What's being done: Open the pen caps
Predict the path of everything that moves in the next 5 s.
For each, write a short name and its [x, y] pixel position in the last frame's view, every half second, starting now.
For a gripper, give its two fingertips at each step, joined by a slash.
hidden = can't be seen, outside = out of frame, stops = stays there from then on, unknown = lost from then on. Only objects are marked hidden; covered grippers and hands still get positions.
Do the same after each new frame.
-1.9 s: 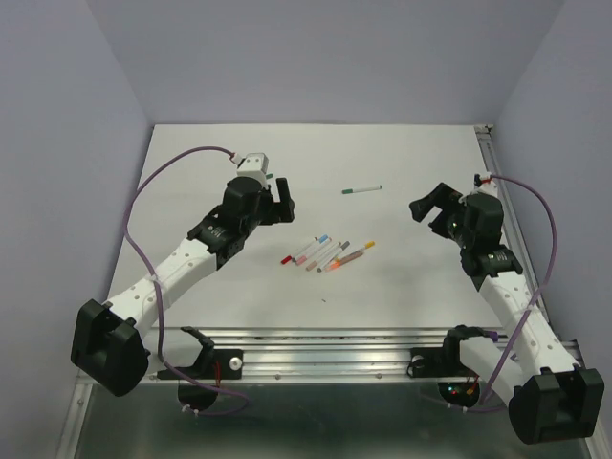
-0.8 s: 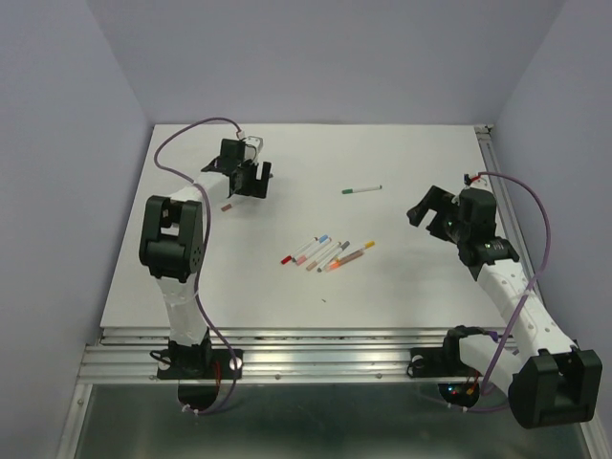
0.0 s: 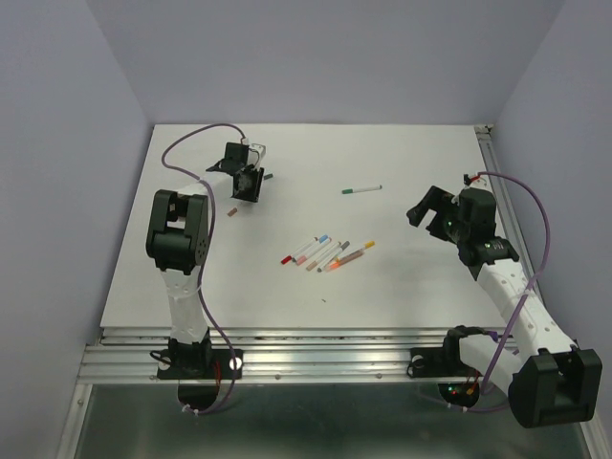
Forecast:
white pen with brown tip: [245, 200] [249, 202] [267, 208] [285, 211] [300, 214] [298, 215] hidden [218, 186] [219, 207] [221, 224] [222, 226]
brown pen cap: [232, 211] [243, 218] [268, 225] [292, 228] [311, 231] hidden hidden hidden hidden [418, 246] [418, 246]
robot's left gripper: [247, 196]/[257, 199] [252, 199]/[254, 199] [269, 194]/[271, 193] [290, 200]/[292, 198] [294, 208]/[296, 206] [291, 208]/[293, 206] [240, 176]/[241, 174] [210, 180]/[212, 178] [214, 211]/[216, 210] [212, 218]/[227, 213] [214, 207]/[242, 199]
robot's right gripper: [409, 211]/[436, 223] [410, 212]/[436, 225] [366, 225]/[392, 227] [306, 257]/[328, 248] [297, 237]/[311, 232] [301, 237]/[302, 236] [318, 277]/[319, 277] [375, 237]/[377, 237] [416, 241]/[419, 242] [414, 240]/[426, 245] [405, 234]/[431, 244]

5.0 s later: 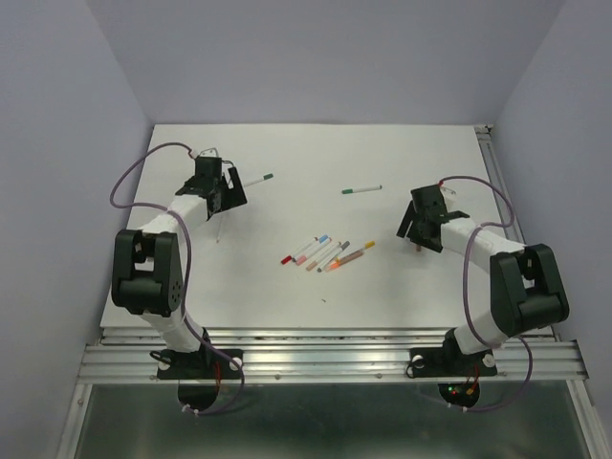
white pen with green tip: [253, 182] [253, 182] [253, 182] [253, 182] [253, 182] [269, 167] [300, 217] [316, 243] [324, 248] stops
dark green pen cap: [268, 177] [268, 177] [268, 177] [265, 174] [263, 170] [274, 148] [305, 197] [323, 223] hidden hidden hidden
robot's left gripper: [213, 208]/[240, 200] [235, 165]/[261, 167] [241, 167]/[263, 174] [247, 181]/[259, 186] [255, 183]/[256, 184] [264, 171]/[266, 172] [301, 225]/[303, 225] [317, 242]/[319, 242] [323, 249]/[325, 250] [325, 251]/[326, 251] [323, 255]/[324, 255]
robot's right gripper: [406, 235]/[430, 244] [395, 223]/[425, 232] [390, 224]/[419, 232] [391, 225]/[420, 233] [392, 223]/[421, 231] [388, 219]/[415, 224] [362, 225]/[380, 227] [324, 233]/[344, 235] [318, 221]/[331, 224] [319, 224]/[323, 225] [319, 224]/[321, 225]

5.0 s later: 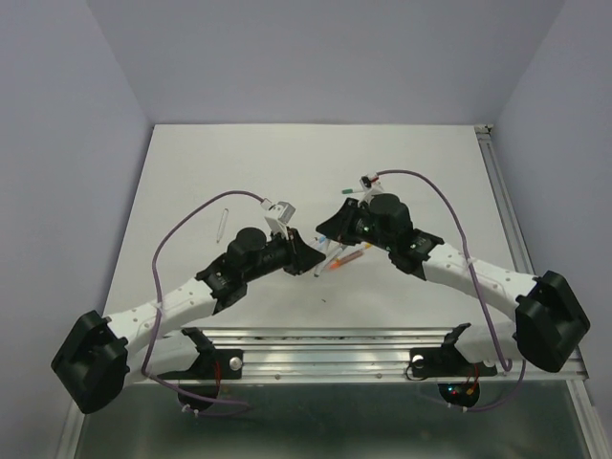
white pen with green tip: [325, 252] [325, 298] [318, 257] [269, 222] [245, 222] [241, 223] [237, 221] [234, 223] stops
robot's left gripper: [323, 255]/[324, 255] [325, 307]/[327, 308] [316, 258]/[318, 258] [267, 224]/[270, 223] [242, 226]/[245, 226] [238, 227]/[240, 226] [237, 223]/[239, 223] [229, 224]/[245, 222] [240, 211]/[270, 210] [269, 231]/[298, 237] [281, 231]/[309, 239]
robot's right gripper: [319, 224]/[321, 225] [362, 144]/[365, 146] [383, 200]/[386, 201] [398, 236]/[401, 238] [405, 245]/[408, 246] [405, 249]/[413, 252] [395, 236]/[421, 244] [393, 221]/[422, 229] [393, 224]/[423, 233] [390, 231]/[419, 239] [388, 234]/[418, 241]

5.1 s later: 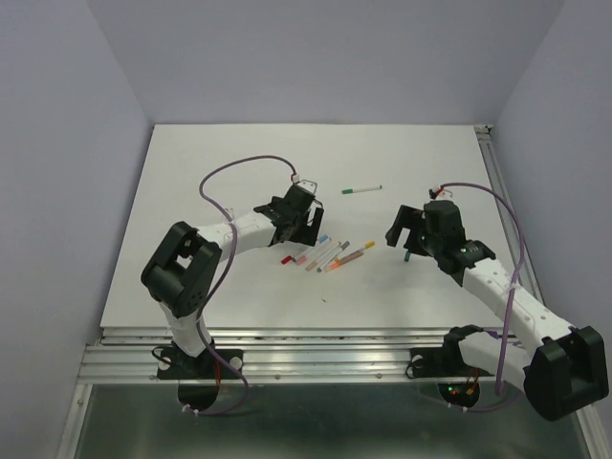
white pen with red tip: [300, 250] [300, 250] [300, 248] [300, 245] [293, 236] [289, 216] [304, 230] [310, 230] [311, 228] [269, 192] [260, 205]
red pen cap: [286, 259] [286, 259] [287, 259] [292, 260] [288, 253] [290, 234] [308, 251] [315, 251] [316, 249] [322, 292] hidden
robot's left gripper: [282, 229]/[310, 237] [285, 231]/[312, 241] [291, 235]/[310, 242] [302, 238]/[303, 238] [290, 232]/[292, 232] [284, 202]/[286, 201] [301, 219]/[302, 218] [306, 219]/[307, 218] [307, 216]/[308, 215] [266, 184]/[267, 182] [257, 189]/[259, 188]
robot's right gripper: [388, 234]/[418, 241] [388, 234]/[417, 241] [388, 234]/[417, 241] [391, 232]/[420, 240] [384, 230]/[411, 235] [346, 245]/[363, 238] [298, 270]/[316, 261] [295, 260]/[305, 256] [301, 257]/[302, 256] [309, 298]/[310, 297] [331, 280]/[333, 280]

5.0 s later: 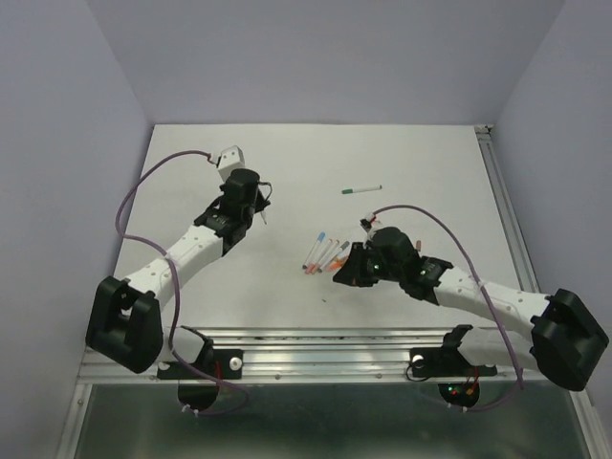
white pen with red tip: [260, 205] [253, 230] [247, 239] [240, 241] stops
robot's left gripper: [256, 193]/[258, 193] [250, 223]/[252, 223] [243, 229]/[251, 227] [240, 229]/[260, 225] [255, 212]/[285, 208] [288, 230]/[317, 234] [295, 239]/[323, 245] [295, 244]/[319, 250] [306, 246]/[318, 249] [314, 246]/[314, 246] [308, 230]/[308, 230]
robot's right gripper: [334, 277]/[337, 276] [389, 256]/[392, 257] [396, 258]/[400, 259] [396, 257]/[402, 258] [391, 253]/[409, 258] [387, 228]/[417, 235] [385, 232]/[414, 238] [385, 233]/[414, 240] [386, 232]/[415, 239] [391, 229]/[420, 237] [377, 228]/[402, 231]

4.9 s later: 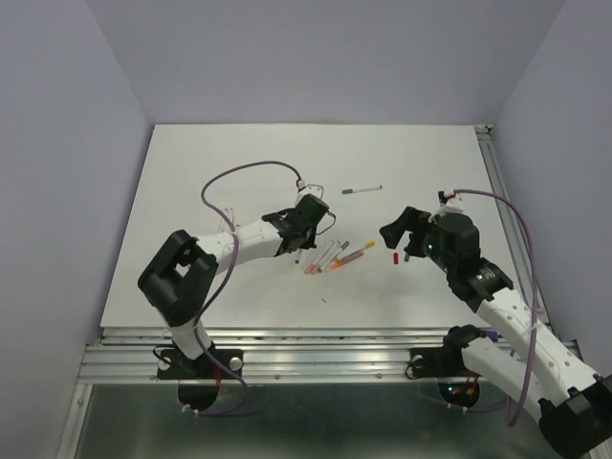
white pen with light blue cap: [306, 243] [318, 249] [332, 251] [336, 251] [338, 249] [338, 246] [348, 217] [363, 185] [364, 227] [356, 238] [334, 272]
robot's left gripper: [305, 238]/[305, 238] [321, 241]/[321, 241] [334, 247]/[334, 247] [336, 248]/[336, 248] [339, 243]/[339, 243] [340, 243]/[340, 243] [340, 281]/[340, 281] [334, 277]/[353, 286] [339, 243]/[366, 255] [359, 239]/[359, 239] [339, 257]/[341, 258]
robot's right gripper: [382, 228]/[409, 233] [356, 224]/[373, 224] [331, 229]/[348, 229] [333, 225]/[343, 226] [333, 224]/[340, 225] [336, 223]/[338, 224] [354, 179]/[357, 180] [369, 154]/[372, 155] [360, 202]/[362, 202] [353, 213]/[354, 214] [341, 199]/[343, 200]

